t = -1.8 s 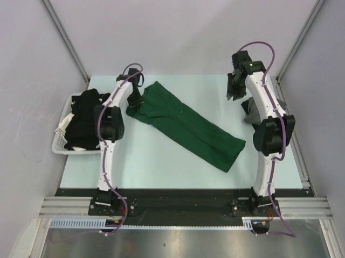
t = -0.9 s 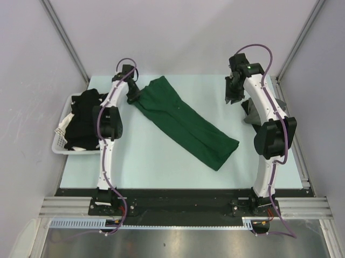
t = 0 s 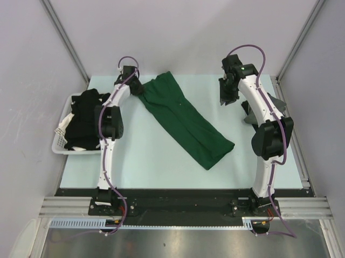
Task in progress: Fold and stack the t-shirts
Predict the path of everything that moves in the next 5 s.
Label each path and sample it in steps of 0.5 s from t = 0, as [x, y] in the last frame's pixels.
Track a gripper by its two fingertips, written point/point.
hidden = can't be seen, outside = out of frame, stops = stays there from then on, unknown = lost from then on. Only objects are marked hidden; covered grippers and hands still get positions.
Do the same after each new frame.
dark green t-shirt: [181, 119] [181, 119] [181, 119] [181, 119] [181, 119] [181, 119] [181, 119] [181, 119] [181, 119] [178, 122] [173, 128]
robot's left gripper: [141, 92]/[143, 91] [132, 88]/[137, 85] [138, 90]/[142, 88] [176, 126]/[183, 127] [195, 148]/[203, 152] [199, 163]/[206, 171] [203, 160]/[210, 168] [206, 164]/[213, 172] [206, 165]/[208, 168] [199, 170]/[199, 170] [177, 181]/[177, 181]
robot's right gripper: [222, 104]/[225, 104] [220, 107]/[224, 107] [222, 107]/[226, 108] [226, 105]/[230, 105] [246, 94]/[252, 95] [252, 87]/[258, 89] [258, 88]/[264, 90] [260, 89]/[266, 91] [260, 88]/[265, 90] [261, 88]/[266, 90] [261, 85]/[266, 87]

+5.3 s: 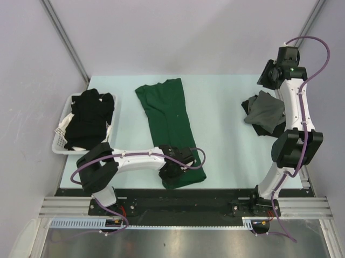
robot's left gripper: [168, 185]/[168, 185] [152, 187]/[152, 187] [164, 171]/[168, 174] [163, 175]/[167, 178] [154, 175]/[159, 179] [164, 157]/[172, 161] [149, 139]/[160, 140] [140, 172]/[151, 173] [143, 181]/[154, 182] [142, 190]/[153, 190] [148, 191]/[159, 192]
robot's right gripper: [258, 83]/[264, 85] [240, 81]/[245, 83] [239, 79]/[243, 81] [241, 78]/[246, 80] [241, 79]/[245, 81] [218, 78]/[223, 80] [194, 89]/[198, 91] [205, 92]/[210, 93] [212, 100]/[218, 101] [215, 107]/[222, 107] [215, 112]/[222, 112]

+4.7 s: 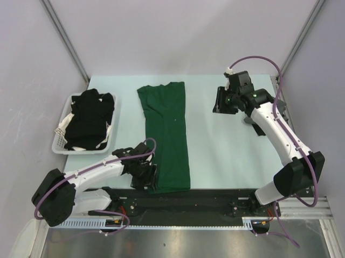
robot's left gripper: [144, 190]/[155, 190] [151, 192]/[158, 193] [154, 190]/[155, 190] [147, 191]/[157, 192] [152, 189]/[155, 189] [153, 189]/[153, 189] [153, 188]/[153, 188] [154, 185]/[154, 185] stops
robot's right gripper: [214, 111]/[220, 111] [216, 112]/[222, 112] [213, 127]/[219, 127] [210, 131]/[216, 131] [210, 131]/[216, 131] [208, 135]/[212, 135] [204, 158]/[209, 159] [196, 176]/[201, 176] [191, 180]/[197, 181] [189, 182]/[195, 182] [186, 183]/[187, 183]

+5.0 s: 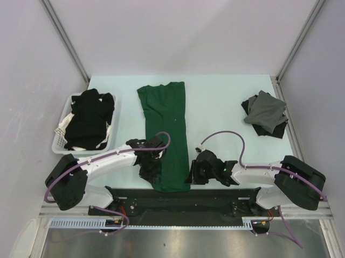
dark green t-shirt: [165, 135] [166, 133] [166, 131] [166, 130] [166, 126] [165, 122] [165, 119] [165, 116] [164, 114] stops
robot's left gripper: [154, 183]/[154, 183] [154, 183]/[154, 183] [155, 182]/[155, 182] [157, 172]/[157, 172] [154, 165]/[154, 165] [150, 156]/[150, 156] [147, 147]/[147, 147] [146, 129]/[146, 129] [146, 124]/[146, 124] [145, 117]/[145, 117] [146, 117]/[148, 117]
robot's right gripper: [185, 183]/[187, 183] [189, 185]/[192, 185] [191, 185]/[191, 185] [192, 172]/[192, 172] [193, 159]/[193, 159] [192, 148]/[192, 148] [190, 137]/[190, 137] [187, 120]/[187, 120] [183, 114]/[183, 114] [186, 110]/[186, 110] [185, 110]/[186, 110]

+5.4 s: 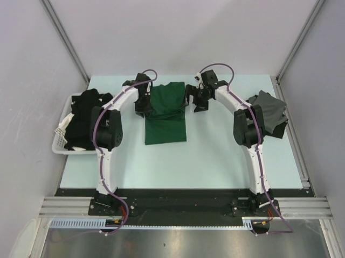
robot's left gripper: [144, 117]/[148, 116] [142, 115]/[143, 115] [149, 125]/[149, 125] [159, 115]/[159, 115] [151, 106]/[151, 106] [147, 108]/[147, 108] [145, 111]/[145, 111] [142, 127]/[142, 127] [143, 131]/[143, 131] [142, 143]/[142, 143] [145, 147]/[146, 147]
robot's right gripper: [181, 108]/[194, 111] [184, 107]/[198, 111] [187, 112]/[201, 115] [193, 109]/[207, 113] [190, 108]/[204, 112] [176, 110]/[190, 113] [167, 110]/[179, 114] [169, 102]/[180, 106] [173, 110]/[186, 110] [194, 117]/[194, 117] [190, 131]/[195, 131]

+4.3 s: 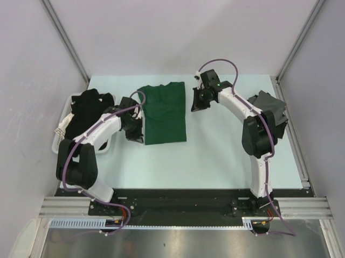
robot's right gripper: [192, 111]/[192, 111] [191, 132]/[194, 132] [193, 127]/[199, 127] [196, 125]/[201, 126] [196, 124]/[201, 125] [197, 125]/[200, 125] [186, 129]/[201, 131] [180, 134]/[194, 138] [174, 138]/[187, 143] [177, 141]/[184, 144] [177, 142]/[182, 144]

